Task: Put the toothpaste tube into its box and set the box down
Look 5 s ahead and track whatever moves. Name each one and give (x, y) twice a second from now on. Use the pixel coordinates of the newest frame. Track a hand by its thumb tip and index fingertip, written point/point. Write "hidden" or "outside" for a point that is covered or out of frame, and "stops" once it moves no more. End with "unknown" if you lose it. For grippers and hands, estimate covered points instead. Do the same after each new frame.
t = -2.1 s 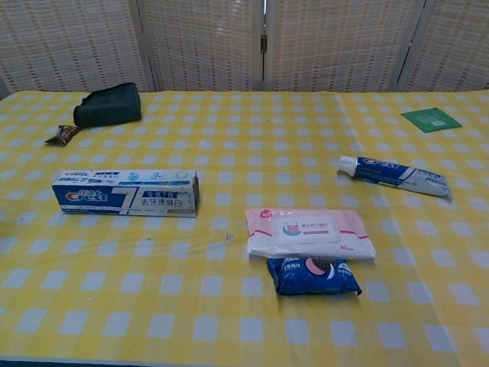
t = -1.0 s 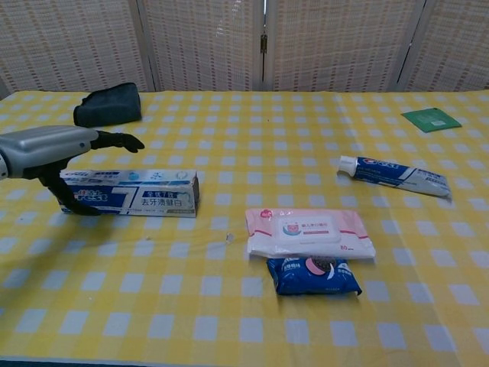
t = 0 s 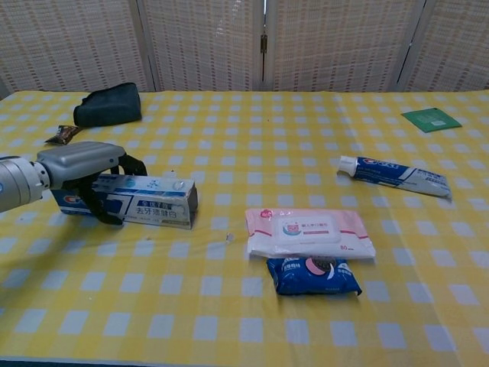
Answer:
Crest toothpaste box: (125, 200) (118, 200) (108, 195) (89, 198) (77, 200) (69, 205) (66, 203) (64, 202) (61, 200) (55, 193) (51, 193)
blue and white toothpaste tube: (395, 176) (395, 176) (395, 176) (395, 176) (395, 176) (395, 176) (395, 176) (395, 176) (394, 176) (390, 177) (385, 167)
left robot hand: (122, 222)/(145, 178) (120, 219)/(140, 180) (112, 217)/(131, 175) (94, 219)/(113, 177) (82, 223)/(100, 180) (75, 227)/(94, 183) (73, 225)/(92, 181) (70, 224)/(90, 179) (67, 223)/(87, 177) (61, 216)/(81, 170) (58, 216)/(78, 170)
right robot hand: outside outside outside outside (427, 165)/(420, 150) (383, 158)/(378, 148) (379, 167)/(371, 155) (373, 173)/(362, 159) (368, 176)/(359, 159) (363, 173)/(354, 154) (361, 158)/(354, 135)

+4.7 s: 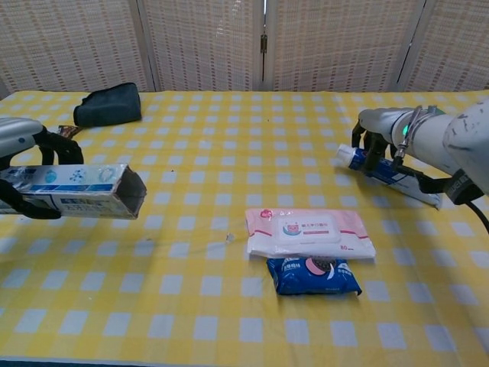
Crest toothpaste box: (53, 191) (50, 193) (46, 196) (48, 195) (73, 186) (104, 157) (125, 129) (138, 117) (142, 110) (147, 107) (152, 109)
blue and white toothpaste tube: (389, 175) (382, 161) (375, 134) (353, 95) (316, 36) hidden hidden hidden (272, 6) (264, 9) (261, 4)
left robot hand: (61, 215)/(80, 169) (57, 217)/(76, 171) (51, 220)/(70, 173) (51, 219)/(67, 169) (80, 211)/(87, 157) (117, 180)/(114, 129) (140, 153)/(131, 103) (153, 141)/(141, 91) (158, 135)/(144, 85) (164, 133)/(149, 83) (168, 135)/(152, 83)
right robot hand: (363, 170)/(355, 149) (359, 150)/(354, 126) (362, 116)/(362, 91) (353, 68)/(358, 45) outside outside outside outside outside outside outside

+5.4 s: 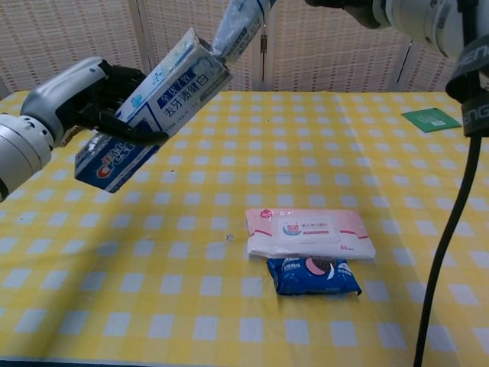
Crest toothpaste box: (154, 111) (154, 113) (156, 113) (162, 112) (161, 102) (161, 98) (149, 96) (133, 104) (100, 119) (84, 141) (100, 173)
blue and white toothpaste tube: (255, 2) hidden hidden hidden (237, 6) (217, 26) hidden hidden hidden (86, 153) (98, 174)
left robot hand: (168, 137)/(151, 86) (168, 139)/(151, 88) (169, 140)/(153, 89) (175, 139)/(158, 87) (175, 128)/(158, 78) (173, 123)/(157, 73) (168, 119)/(150, 72) (156, 124)/(137, 78) (118, 141)/(106, 97) (92, 165)/(97, 122) (98, 195)/(114, 155)

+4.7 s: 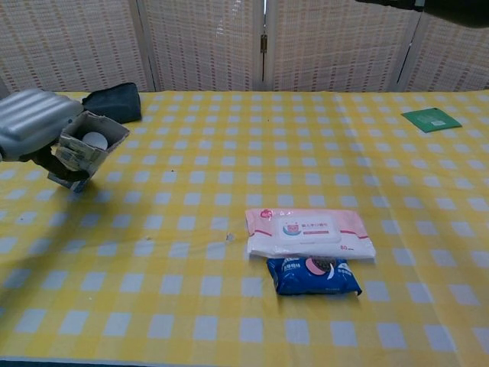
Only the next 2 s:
Crest toothpaste box: (86, 151) (109, 188) (123, 192) (131, 194) (131, 194)
blue and white toothpaste tube: (86, 153) (107, 188) hidden hidden hidden
left robot hand: (89, 175)/(102, 133) (104, 208)/(122, 170) (112, 216)/(142, 170) (96, 203)/(132, 149) (65, 178)/(99, 116)

